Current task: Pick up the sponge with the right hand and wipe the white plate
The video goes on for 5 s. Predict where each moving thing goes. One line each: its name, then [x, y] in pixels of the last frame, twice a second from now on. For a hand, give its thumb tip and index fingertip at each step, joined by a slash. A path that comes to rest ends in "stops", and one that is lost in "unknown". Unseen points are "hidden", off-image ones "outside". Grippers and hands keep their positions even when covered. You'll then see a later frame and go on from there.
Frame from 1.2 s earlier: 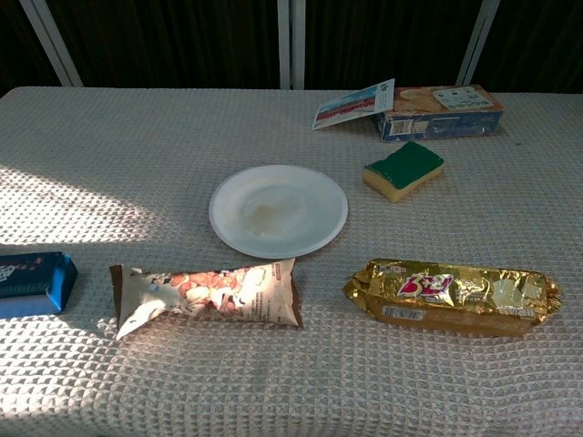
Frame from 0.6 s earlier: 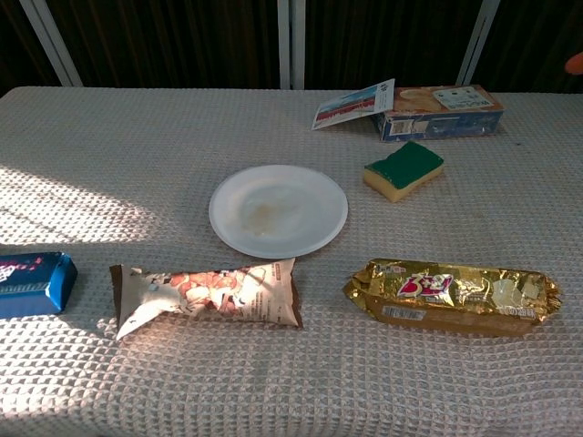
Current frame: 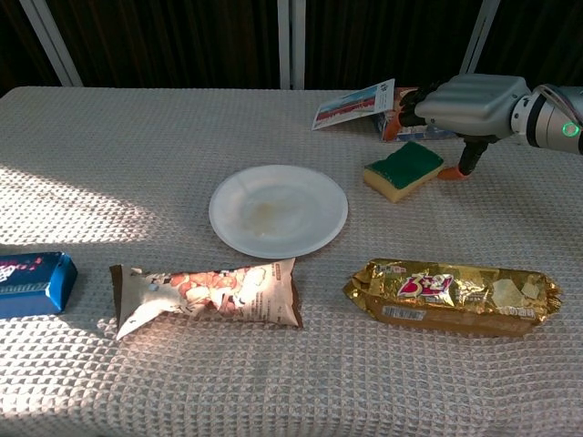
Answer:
green and yellow sponge: [404, 170] [403, 170] [390, 159] [339, 160] [286, 183] [279, 182] [266, 189] [257, 195] [260, 218] [261, 199] [266, 192]
right robot hand: [439, 175]/[385, 138] [431, 176]/[386, 148] [414, 159]/[379, 141] [359, 152]/[329, 141] [305, 172]/[274, 165] [298, 170]/[267, 165] [284, 177]/[252, 173] [275, 184]/[242, 179] [278, 205]/[244, 201] [278, 188]/[245, 183] [283, 183]/[251, 177]

